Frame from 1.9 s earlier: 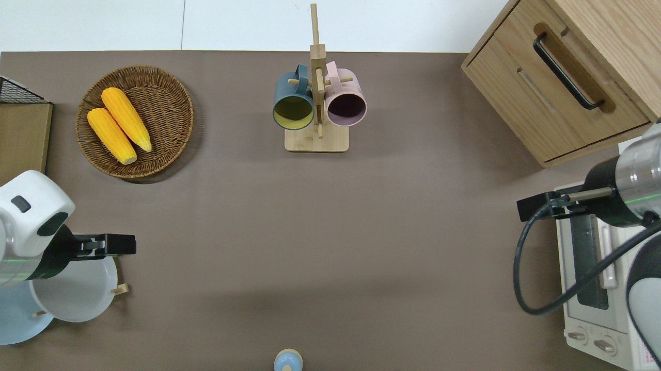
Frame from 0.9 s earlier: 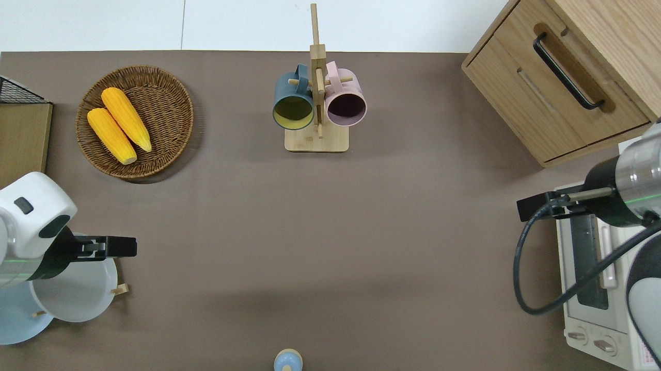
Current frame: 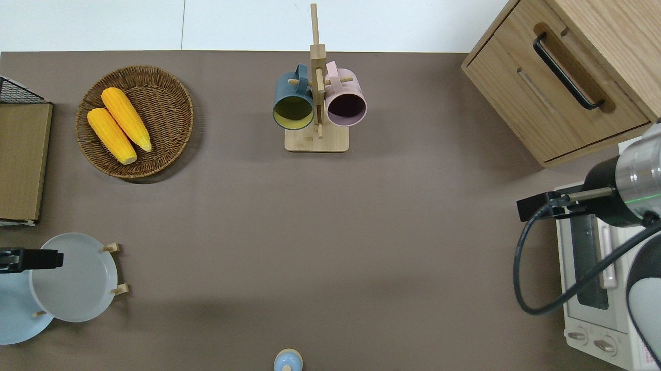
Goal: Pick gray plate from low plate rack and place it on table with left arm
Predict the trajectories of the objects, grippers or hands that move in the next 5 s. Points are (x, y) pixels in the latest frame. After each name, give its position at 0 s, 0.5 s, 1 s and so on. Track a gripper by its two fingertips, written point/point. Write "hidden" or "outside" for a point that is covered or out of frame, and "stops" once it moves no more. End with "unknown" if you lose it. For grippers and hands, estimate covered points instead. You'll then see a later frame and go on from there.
gray plate: (74, 277) (74, 277) (74, 277) (74, 277) (74, 277) (74, 277) (74, 277) (73, 276) (69, 276) (67, 273) (100, 271)
robot's left gripper: (59, 261)/(5, 264) (44, 271)/outside (60, 277)/(8, 278) (66, 278)/(17, 280) (72, 279)/(24, 281) (75, 280)/(29, 283) (67, 281)/(44, 282) (59, 281)/(54, 281) (57, 280)/(52, 280) (44, 276)/(39, 276) (83, 275)/(78, 276)

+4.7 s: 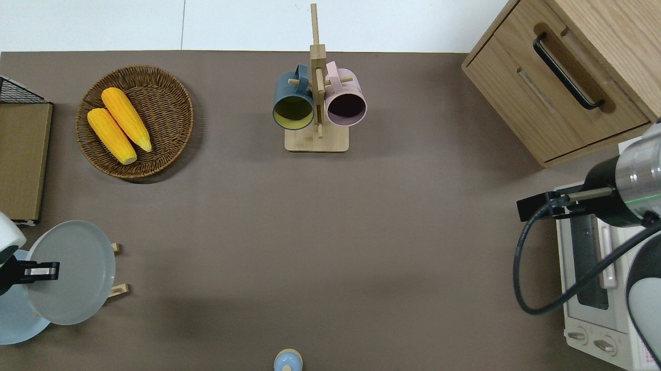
gray plate: (69, 272) (127, 270) (180, 268) (201, 263) (223, 259) (229, 260) (231, 259) (233, 260) (237, 259) stops
robot's left gripper: (53, 274)/(47, 274) (115, 273)/(110, 274) (165, 271)/(161, 273) (202, 261)/(198, 262) (209, 263)/(206, 264) (217, 263)/(214, 264) (218, 262)/(215, 263) (222, 262)/(210, 265) (227, 261)/(196, 268) (219, 260)/(186, 265) (209, 248)/(170, 255)

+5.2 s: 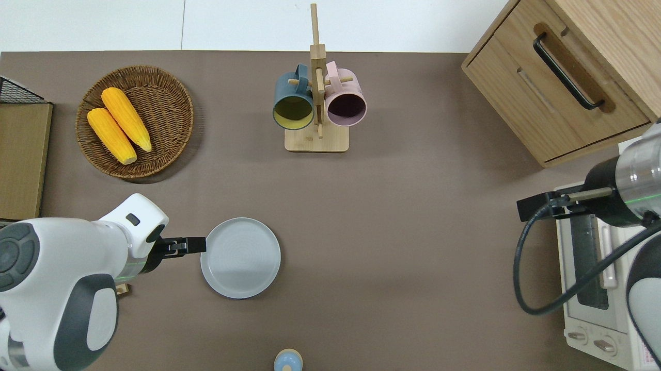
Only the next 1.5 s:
robot's left gripper: (201, 246)/(160, 252) (167, 240)/(119, 246) (145, 252)/(89, 256) (145, 263)/(89, 264)

